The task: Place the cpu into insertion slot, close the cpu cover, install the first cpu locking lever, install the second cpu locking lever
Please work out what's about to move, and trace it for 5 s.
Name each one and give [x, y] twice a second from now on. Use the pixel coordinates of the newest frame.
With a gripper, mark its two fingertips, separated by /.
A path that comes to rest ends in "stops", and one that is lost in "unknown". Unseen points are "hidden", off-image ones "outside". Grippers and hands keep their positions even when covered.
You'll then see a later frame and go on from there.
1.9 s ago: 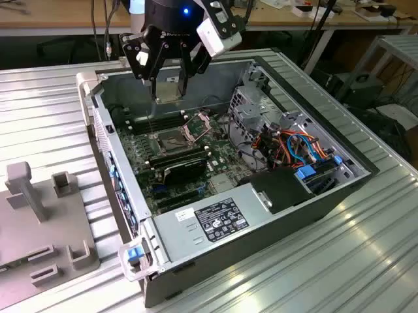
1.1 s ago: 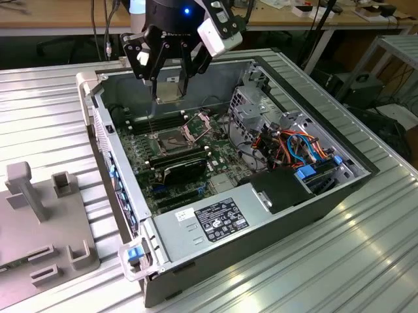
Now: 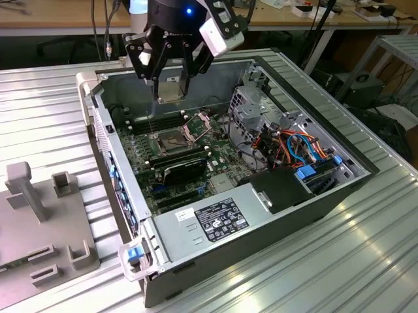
silver square CPU: [170, 93] [171, 92] [173, 92] [173, 92] [174, 92] [175, 92] [177, 91] [179, 91] [181, 91] [182, 90] [184, 90]
gripper: [182, 94]/[157, 97] [183, 94]/[159, 97] [184, 94]/[159, 97] [185, 93]/[160, 96] [186, 93]/[161, 96] [187, 93]/[162, 96] [188, 93]/[164, 96] [190, 93]/[166, 96] [192, 92]/[167, 95] [193, 92]/[169, 95] [195, 92]/[171, 95]

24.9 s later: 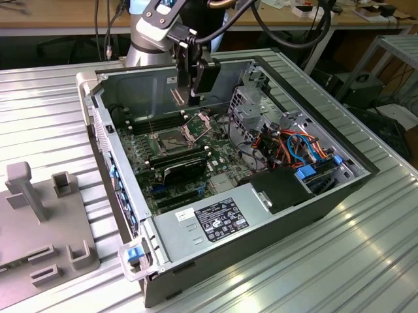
gripper: [193, 106]/[184, 90] [191, 103]/[182, 87] [189, 100]/[180, 85] [189, 100]/[180, 85] [189, 100]/[180, 85] [189, 100]/[180, 85] [189, 100]/[180, 84] [186, 100]/[178, 85] [185, 101]/[177, 87] stops

